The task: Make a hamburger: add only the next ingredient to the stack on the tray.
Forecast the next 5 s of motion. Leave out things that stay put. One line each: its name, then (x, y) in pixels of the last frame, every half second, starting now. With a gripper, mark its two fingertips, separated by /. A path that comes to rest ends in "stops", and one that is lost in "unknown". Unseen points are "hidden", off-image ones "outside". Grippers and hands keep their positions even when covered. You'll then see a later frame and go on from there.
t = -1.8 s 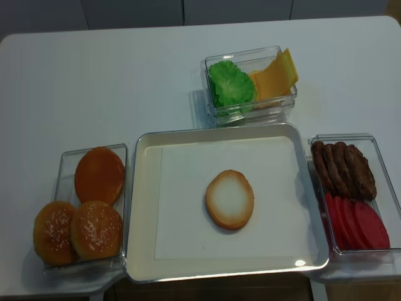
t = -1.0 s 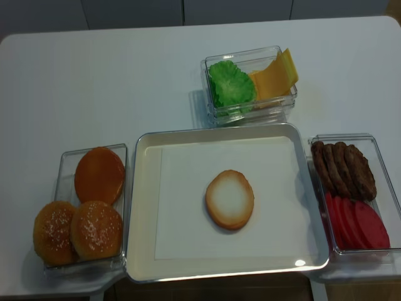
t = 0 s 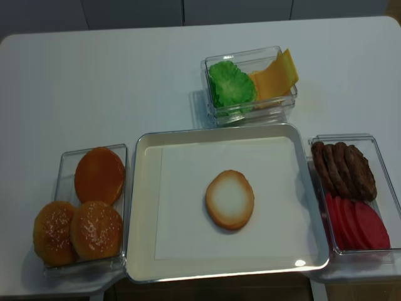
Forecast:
black robot gripper: outside outside outside outside (258, 46)/(275, 48) (244, 56)/(260, 57) (235, 63)/(251, 64) (232, 68)/(249, 69) (231, 72)/(246, 72) (234, 72)/(243, 73) (223, 76)/(234, 75)

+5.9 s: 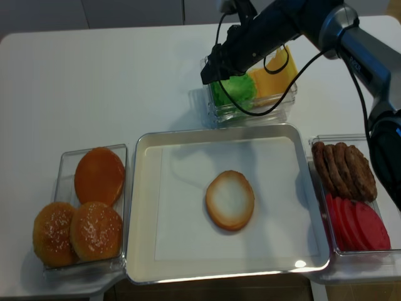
green lettuce leaf: (230, 83) (227, 84) (225, 83) (222, 80) (219, 77) (228, 77) (237, 84) (247, 100) (254, 142) (257, 168) (258, 175)
black robot gripper: (203, 83)/(219, 79) (209, 84)/(218, 82) (214, 79)/(218, 78) (216, 65)/(219, 64) (217, 50)/(221, 50) (225, 44)/(229, 44) (235, 51)/(238, 51) (245, 71)/(249, 71) (253, 114)/(257, 114) (257, 147)/(260, 148) (256, 155)/(259, 156)

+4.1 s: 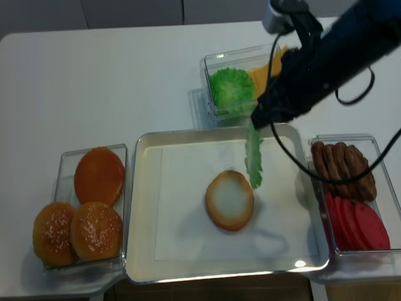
green lettuce leaf: (254, 154) (257, 173) (258, 175) (255, 176) (245, 188) (242, 190) (248, 185) (255, 182) (259, 174) (263, 169) (258, 176)
black robot gripper: (254, 127)/(258, 128) (257, 153)/(261, 154) (255, 156)/(259, 156) (252, 159)/(255, 159) (241, 171)/(245, 171) (240, 172)/(244, 172) (246, 166)/(250, 166) (255, 162)/(258, 162) (258, 156)/(262, 157) (261, 152)/(264, 153) (256, 158)/(259, 159)

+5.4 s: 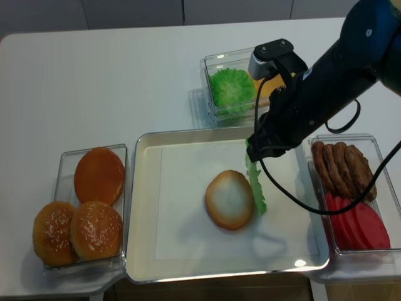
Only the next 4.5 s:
green lettuce leaf: (256, 178) (252, 192) (248, 196) (244, 199) stops
black robot gripper: (251, 161)/(255, 161) (248, 164)/(258, 160) (282, 159)/(292, 156) (315, 153)/(326, 152) (352, 191)/(364, 194) (377, 237)/(390, 245) outside outside outside outside

